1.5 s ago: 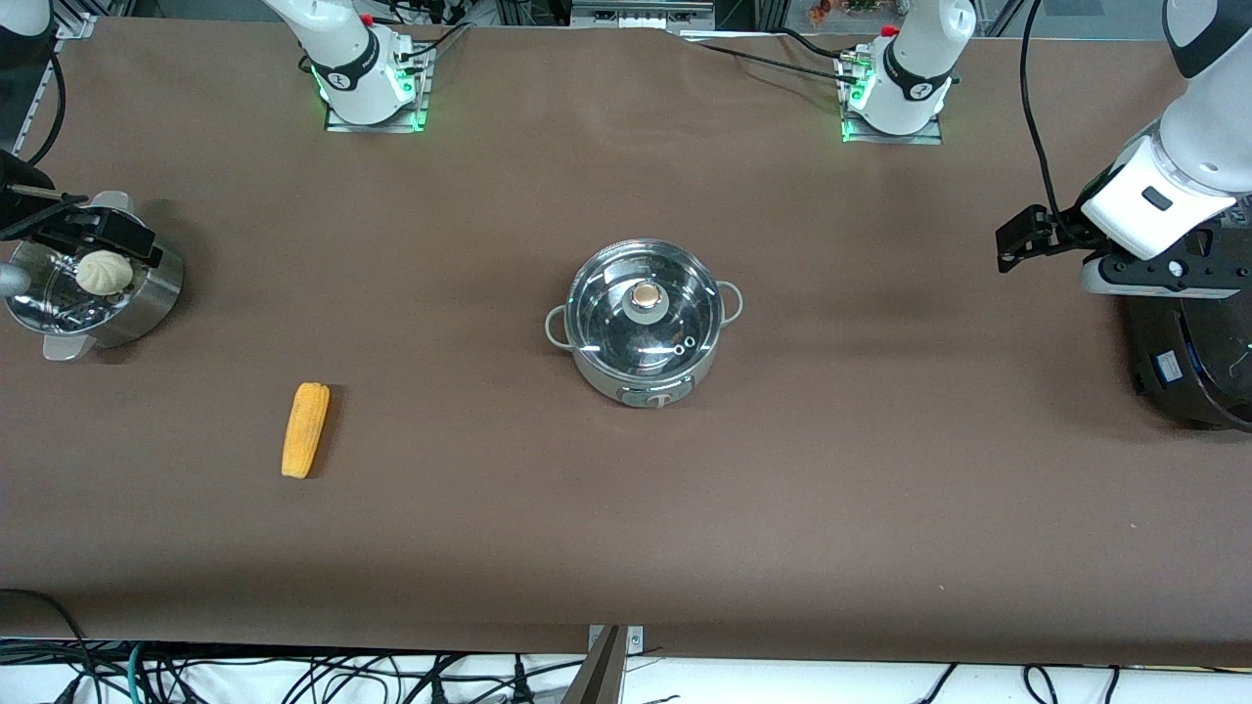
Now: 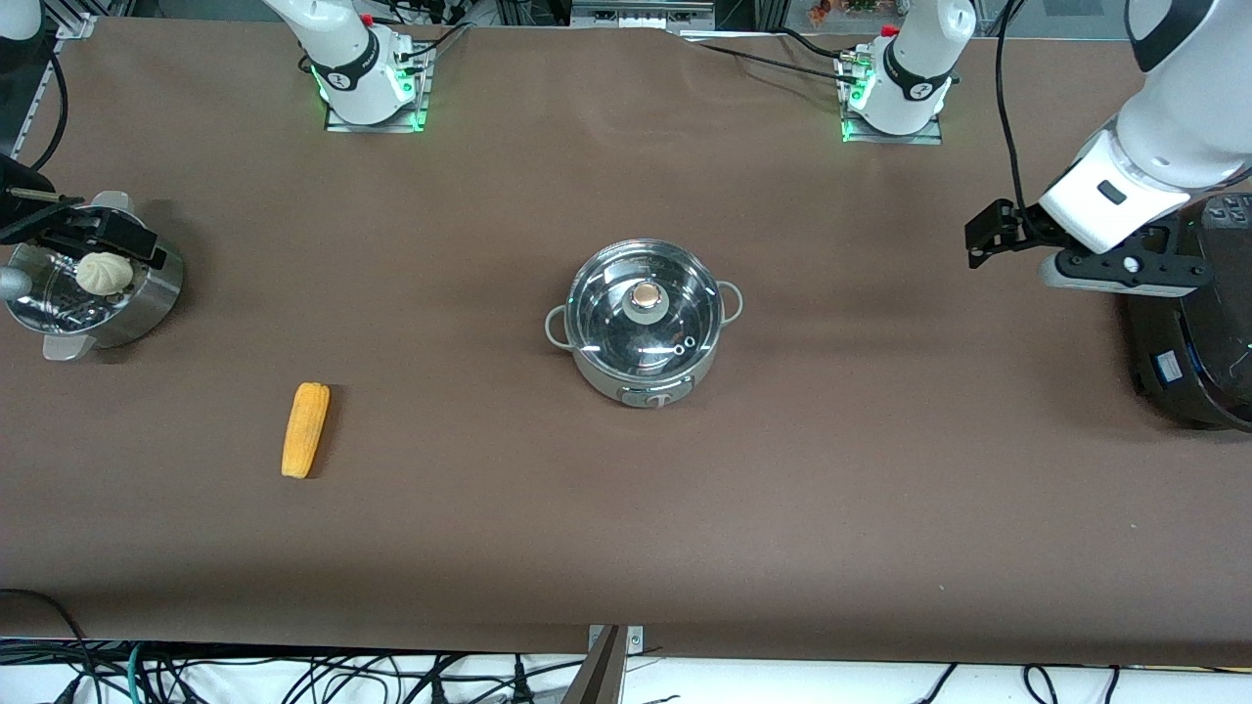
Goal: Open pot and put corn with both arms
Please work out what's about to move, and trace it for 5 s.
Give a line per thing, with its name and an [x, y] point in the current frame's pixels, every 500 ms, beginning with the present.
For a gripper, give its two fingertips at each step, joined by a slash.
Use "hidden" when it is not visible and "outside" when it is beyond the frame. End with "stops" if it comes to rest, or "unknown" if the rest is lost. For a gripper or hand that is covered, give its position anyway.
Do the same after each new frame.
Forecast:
yellow corn cob: [305, 428] [305, 428] [305, 428] [305, 428] [305, 428] [305, 428] [307, 430] [306, 430] [265, 412] [369, 350] [540, 326]
glass pot lid with knob: [644, 309] [644, 309] [644, 309] [644, 309] [644, 309] [644, 309] [644, 309] [644, 309] [660, 318] [847, 297] [933, 361]
robot's left gripper: [973, 260]/[1053, 267] [948, 260]/[1026, 270] [949, 260]/[1027, 269] [928, 256]/[1006, 266] [718, 260]/[790, 266] [614, 280]/[672, 291] [619, 291]/[676, 302] [630, 295]/[660, 301] [638, 301]/[670, 307] [845, 275]/[885, 278] [938, 356]/[971, 360]
robot's right gripper: [84, 252]/[158, 262] [84, 252]/[157, 262] [99, 265]/[170, 274] [123, 314]/[190, 323] [218, 398]/[272, 406] [271, 421]/[321, 429] [296, 428]/[325, 433] [299, 429]/[322, 433] [264, 414]/[283, 417] [345, 352]/[367, 353] [541, 329]/[563, 329]

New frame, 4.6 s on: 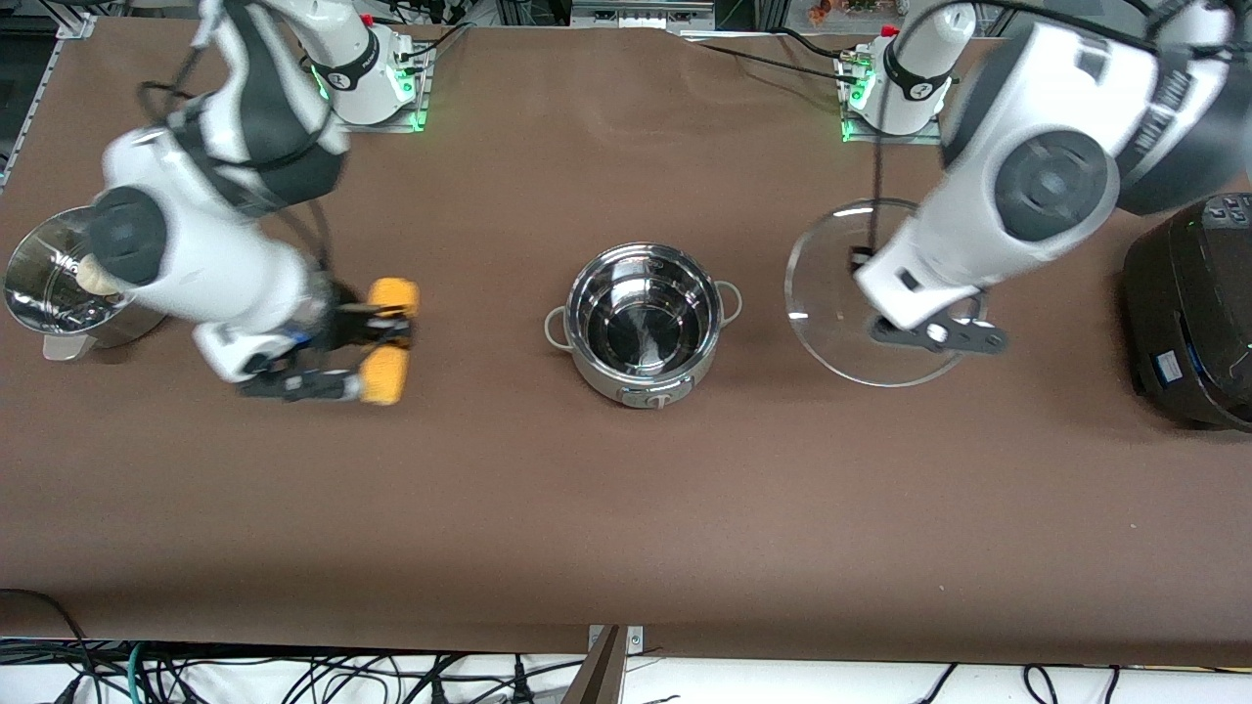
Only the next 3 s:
yellow corn cob: [387, 340] [561, 325] [625, 327] [639, 332] [633, 332] [612, 327] [612, 327]
glass pot lid with knob: [878, 293] [936, 368] [904, 370] stops
robot's left gripper: [874, 280]/[913, 283] [935, 362]/[967, 367] [903, 354]/[944, 362] [987, 270]/[1067, 283] [1000, 270]/[1080, 270] stops
robot's right gripper: [384, 344]/[407, 344] [558, 328]/[579, 328] [622, 321]/[641, 323] [633, 325]/[652, 327] [590, 318]/[645, 325] [214, 347]/[289, 357] [56, 301]/[135, 324]

